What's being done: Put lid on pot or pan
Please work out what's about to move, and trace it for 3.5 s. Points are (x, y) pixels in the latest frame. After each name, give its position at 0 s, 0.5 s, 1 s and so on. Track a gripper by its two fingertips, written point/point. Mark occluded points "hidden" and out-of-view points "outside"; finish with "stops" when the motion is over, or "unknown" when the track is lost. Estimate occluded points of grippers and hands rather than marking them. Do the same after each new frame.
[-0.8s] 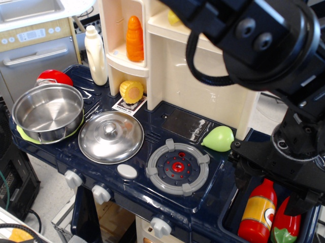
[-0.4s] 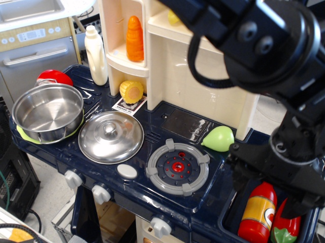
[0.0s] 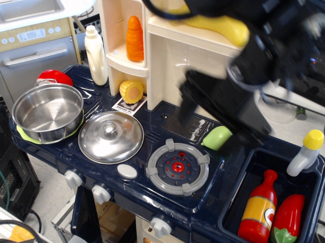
silver pot lid: (111, 137) (111, 137) (111, 137) (111, 137) (96, 122) (78, 103) (61, 98) (49, 109)
black robot gripper: (182, 125)/(226, 153) (119, 103)/(149, 129) (101, 113)/(125, 136) (104, 125)/(120, 141) (92, 111)/(105, 124) (75, 92)/(85, 104) (58, 87)/(66, 97) (45, 98)/(53, 108)

